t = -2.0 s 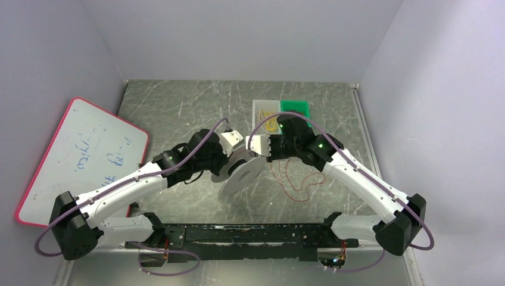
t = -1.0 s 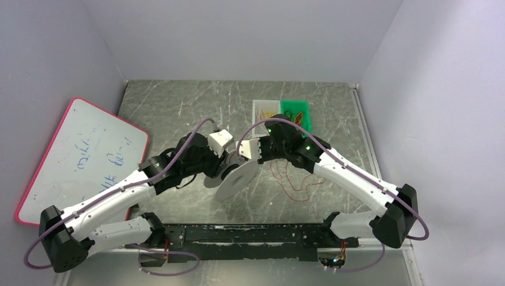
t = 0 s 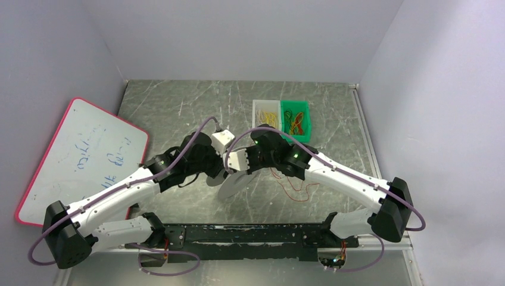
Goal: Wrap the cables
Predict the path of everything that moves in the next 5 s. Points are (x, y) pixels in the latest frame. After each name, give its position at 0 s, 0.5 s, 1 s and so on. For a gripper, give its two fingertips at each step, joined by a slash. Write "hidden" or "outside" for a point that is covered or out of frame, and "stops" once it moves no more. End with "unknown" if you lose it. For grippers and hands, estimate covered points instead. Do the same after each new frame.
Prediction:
white spool: (231, 174) (232, 174) (231, 174) (231, 174) (227, 172) (227, 161) (225, 159) (219, 138) (215, 118) (216, 113) (216, 125)
thin red cable: (288, 178) (287, 178) (286, 178) (284, 177) (278, 172) (275, 170) (273, 169) (269, 164) (261, 166) (239, 167) (229, 174)
robot's left gripper: (222, 161)/(225, 165) (223, 164)/(224, 165) (224, 164)/(224, 165) (221, 165)/(221, 165) (217, 162)/(218, 163) (217, 152)/(217, 152) (214, 149)/(215, 149) (206, 129)/(207, 130) (202, 108)/(203, 108) (203, 100)/(204, 100) (203, 114)/(204, 114)
robot's right gripper: (245, 154)/(245, 154) (245, 155)/(245, 155) (242, 152)/(242, 152) (253, 152)/(255, 143) (266, 145)/(278, 137) (267, 166)/(279, 161) (259, 174)/(269, 169) (258, 177)/(262, 175) (250, 186)/(252, 185) (232, 200)/(232, 200) (217, 186)/(217, 186)

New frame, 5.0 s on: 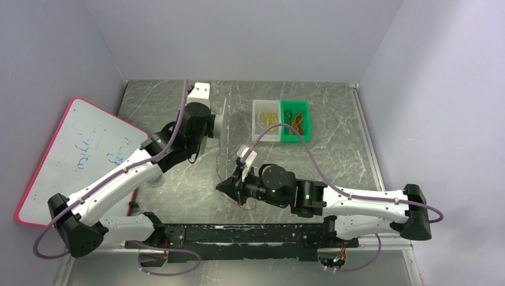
white spool: (216, 125) (211, 147) (214, 163) (219, 168) (222, 166) (224, 164) (224, 131) (222, 101) (220, 107) (221, 136) (222, 161)
thin red cable: (229, 174) (237, 167) (248, 162) (255, 165) (258, 168) (260, 171) (257, 167) (246, 165) (231, 169) (237, 162) (242, 150)
robot's left gripper: (203, 115)/(204, 115) (204, 132)/(205, 132) (211, 148)/(211, 149) (218, 154)/(218, 154) (215, 160)/(215, 160) (211, 147)/(211, 148) (206, 116)/(207, 116) (205, 89)/(206, 89) (210, 95)/(210, 95) (211, 122)/(212, 122) (220, 145)/(221, 145)
robot's right gripper: (217, 186)/(217, 186) (223, 151)/(223, 151) (251, 125)/(251, 125) (260, 137)/(261, 137) (260, 141)/(264, 138) (255, 151)/(258, 149) (248, 163)/(248, 163) (237, 188)/(237, 188) (222, 194)/(222, 194) (235, 154)/(235, 154) (249, 115)/(249, 115)

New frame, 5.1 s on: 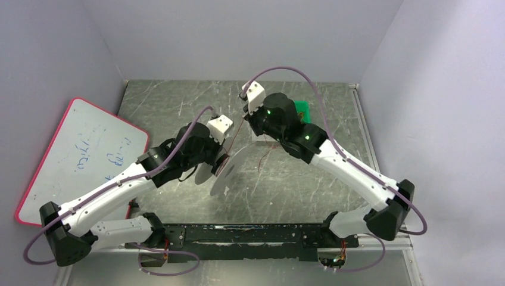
white spool: (223, 164) (226, 164) (227, 152) (230, 138) (233, 125) (236, 119) (237, 114) (235, 112) (233, 111) (232, 107) (229, 109)
thin red cable: (243, 149) (243, 152) (241, 154) (239, 154) (238, 154) (234, 158) (242, 146) (241, 144) (240, 146) (236, 149) (226, 161)
robot's left gripper: (221, 147)/(222, 148) (218, 151)/(218, 151) (214, 147)/(215, 147) (212, 130)/(212, 130) (213, 106)/(213, 106) (216, 102)/(216, 102) (214, 97)/(214, 97) (211, 94)/(212, 94) (209, 94)/(210, 94) (212, 92)/(212, 93) (214, 89)/(215, 89)
robot's right gripper: (248, 114)/(248, 114) (252, 135)/(252, 135) (250, 156)/(250, 156) (246, 162)/(246, 162) (243, 164)/(244, 162) (232, 169)/(234, 163) (233, 166)/(239, 159) (240, 169)/(246, 159) (243, 174)/(251, 163) (235, 182)/(235, 182) (223, 208)/(223, 208)

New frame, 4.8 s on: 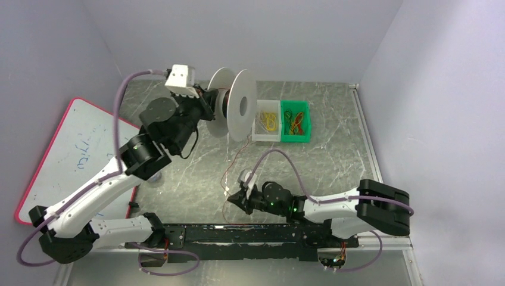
white spool: (232, 104) (224, 117) (219, 132) (217, 154) (219, 166) (220, 174) (223, 165) (228, 155) (241, 133) (234, 120) (227, 116)
thin red cable: (232, 152) (217, 175) (229, 164) (236, 147) (235, 143) (236, 150) (234, 159) (234, 164) (239, 145) (234, 139) (228, 138)
robot's left gripper: (215, 89)/(216, 89) (213, 102)/(214, 102) (209, 120)/(209, 121) (210, 136)/(211, 136) (216, 151)/(217, 151) (219, 157)/(219, 157) (216, 147)/(216, 147) (217, 134)/(217, 135) (222, 112)/(223, 112) (215, 101)/(216, 101) (216, 100)/(216, 100)
robot's right gripper: (227, 198)/(227, 198) (217, 211)/(217, 211) (236, 177)/(236, 177) (248, 129)/(248, 129) (245, 99)/(245, 99) (256, 110)/(256, 110) (250, 141)/(250, 141) (241, 166)/(241, 166) (233, 177)/(234, 176) (233, 189)/(233, 189) (223, 192)/(223, 192)

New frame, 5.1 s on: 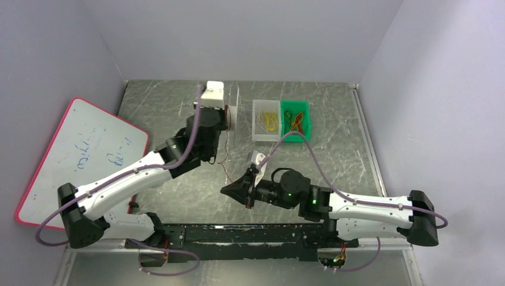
white spool: (227, 119) (227, 146) (220, 152) (218, 161) (216, 166) (218, 156) (220, 152) (223, 154) (225, 150) (226, 144) (229, 140)
thin red cable: (227, 139) (230, 148) (227, 147) (223, 158) (220, 164) (220, 154) (220, 151) (223, 152) (224, 150) (226, 144) (228, 140)
robot's left gripper: (217, 104)/(217, 104) (213, 127)/(213, 127) (209, 134)/(209, 134) (212, 146)/(213, 146) (216, 151)/(216, 151) (214, 137)/(215, 137) (215, 133)/(216, 133) (219, 135)/(219, 135) (218, 128)/(219, 128) (218, 123)/(219, 123) (218, 122)/(219, 122)
robot's right gripper: (222, 189)/(222, 189) (233, 154)/(233, 154) (244, 133)/(244, 133) (244, 108)/(244, 108) (246, 121)/(247, 120) (252, 157)/(260, 153) (247, 167)/(255, 157) (244, 162)/(244, 161) (247, 175)/(247, 175) (230, 182)/(230, 182) (227, 178)/(227, 178)

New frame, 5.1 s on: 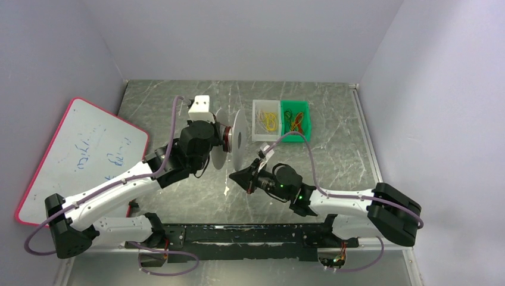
white spool: (229, 140) (236, 143) (243, 146) (251, 149) (259, 153) (276, 174) (283, 190) (272, 177) (253, 158) (229, 141) (203, 124)
thin red cable: (228, 140) (234, 144) (238, 147) hidden hidden hidden hidden hidden hidden hidden hidden
robot's left gripper: (218, 122)/(218, 122) (222, 129)/(222, 129) (228, 141)/(228, 141) (240, 152)/(240, 152) (247, 157)/(248, 157) (260, 169)/(260, 169) (268, 185)/(268, 185) (256, 176)/(256, 176) (236, 157)/(236, 157) (212, 132)/(212, 132) (187, 112)/(187, 112)
robot's right gripper: (229, 175)/(229, 175) (239, 168)/(239, 168) (247, 162)/(247, 162) (253, 164)/(253, 164) (255, 161)/(255, 161) (241, 160)/(247, 158) (246, 154)/(256, 152) (261, 148)/(278, 144) (273, 153)/(293, 150) (278, 149)/(298, 147) (272, 153)/(291, 151)

